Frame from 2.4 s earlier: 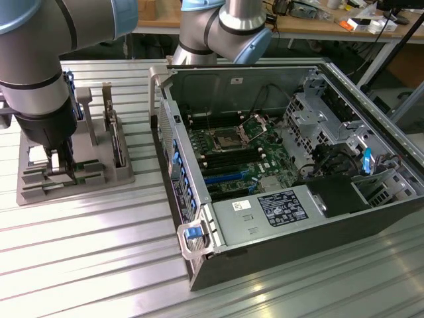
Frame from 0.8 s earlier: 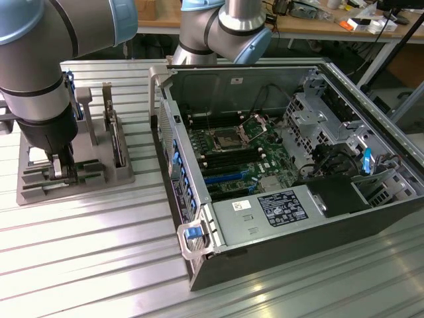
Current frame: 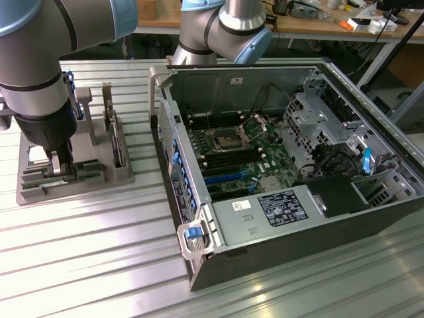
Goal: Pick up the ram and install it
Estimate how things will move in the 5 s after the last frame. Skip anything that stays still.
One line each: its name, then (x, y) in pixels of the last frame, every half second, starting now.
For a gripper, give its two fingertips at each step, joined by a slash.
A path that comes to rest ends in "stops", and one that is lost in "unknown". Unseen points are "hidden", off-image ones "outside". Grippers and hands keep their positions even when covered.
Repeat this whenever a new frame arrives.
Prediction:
green RAM stick: (62, 180) (61, 178) (60, 176) (59, 174) (58, 172) (57, 170) (56, 169) (53, 165) (51, 161) (49, 158) (48, 155)
gripper: (70, 176)/(71, 177) (70, 174)/(70, 174) (69, 172)/(69, 172) (68, 170)/(68, 171) (67, 168)/(67, 169) (66, 166)/(66, 166) (65, 163)/(65, 164) (64, 159)/(64, 160) (62, 155)/(62, 156) (61, 152)/(61, 153) (60, 149)/(60, 150)

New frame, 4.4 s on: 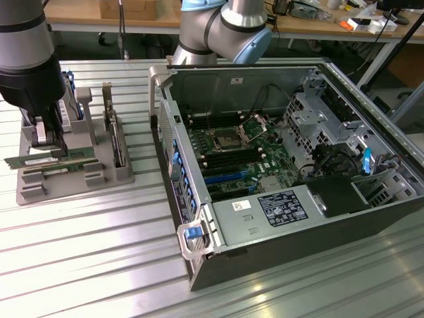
green RAM stick: (50, 158) (48, 155) (47, 153) (46, 152) (45, 149) (45, 147) (44, 145) stops
gripper: (61, 153)/(61, 153) (60, 150)/(60, 151) (59, 148)/(59, 148) (58, 145)/(58, 146) (57, 143)/(57, 144) (56, 140)/(56, 141) (56, 139)/(56, 140) stops

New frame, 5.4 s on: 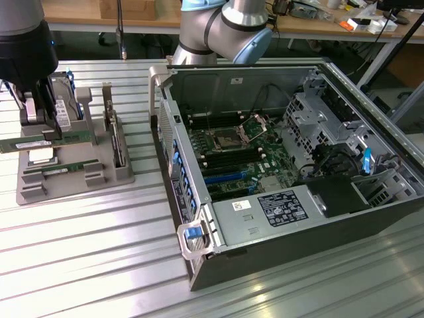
green RAM stick: (42, 142) (41, 139) (40, 137) (39, 135) (38, 133) (37, 131) (37, 129) (36, 127) (35, 125) (34, 123) (33, 121)
gripper: (54, 135)/(54, 135) (53, 132)/(53, 133) (53, 131)/(53, 131) (52, 129)/(52, 130) (52, 128)/(52, 129) (51, 126)/(51, 126) (50, 122)/(49, 123) (49, 120)/(49, 121) (48, 119)/(48, 119) (47, 116)/(47, 117) (47, 115)/(47, 116)

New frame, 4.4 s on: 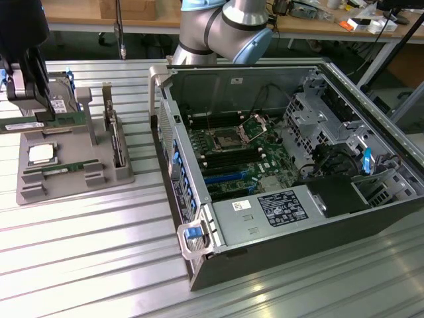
green RAM stick: (34, 123) (34, 121) (33, 119) (31, 116) (30, 112) (28, 109) (27, 106) (26, 102) (27, 99) (41, 97) (55, 96)
gripper: (47, 117)/(47, 118) (47, 116)/(47, 116) (46, 113)/(46, 114) (44, 109)/(44, 110) (43, 105)/(43, 106) (42, 103)/(42, 104) (41, 99)/(41, 100) (39, 97)/(39, 98) (37, 91)/(37, 92) (43, 89)/(43, 90) (61, 88)/(61, 89)

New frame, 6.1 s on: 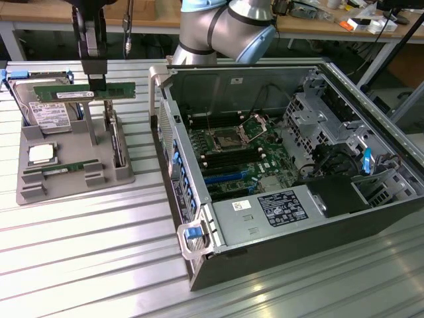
green RAM stick: (85, 92) (100, 91) (114, 91) (127, 89) (140, 88) (147, 87) (161, 86) (171, 85) (183, 84) (196, 82) (204, 81)
gripper: (98, 86)/(98, 87) (110, 86)/(110, 86) (126, 84)/(126, 85) (137, 84)/(137, 84) (151, 82)/(152, 83) (158, 82)/(158, 83) (169, 81)/(169, 82) (182, 80)/(182, 81) (191, 79)/(191, 80) (203, 78)/(203, 79) (216, 77)/(216, 78)

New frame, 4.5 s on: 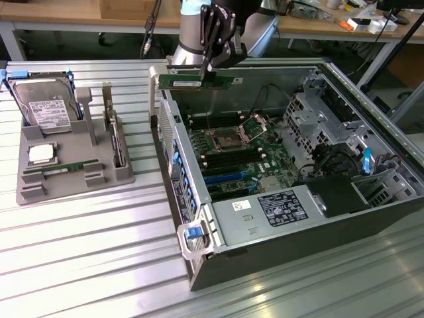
green RAM stick: (196, 82) (204, 81) (212, 81) (220, 80) (229, 79) (234, 79) (240, 78) (245, 77) (252, 77) (258, 77) (263, 76)
gripper: (203, 78)/(203, 79) (216, 77)/(216, 78) (222, 76)/(223, 77) (231, 76)/(231, 76) (237, 75)/(238, 76) (245, 75)/(246, 75) (252, 74)/(252, 75) (256, 74)/(256, 75) (261, 74)/(262, 74) (267, 73)/(267, 74) (273, 73)/(274, 74)

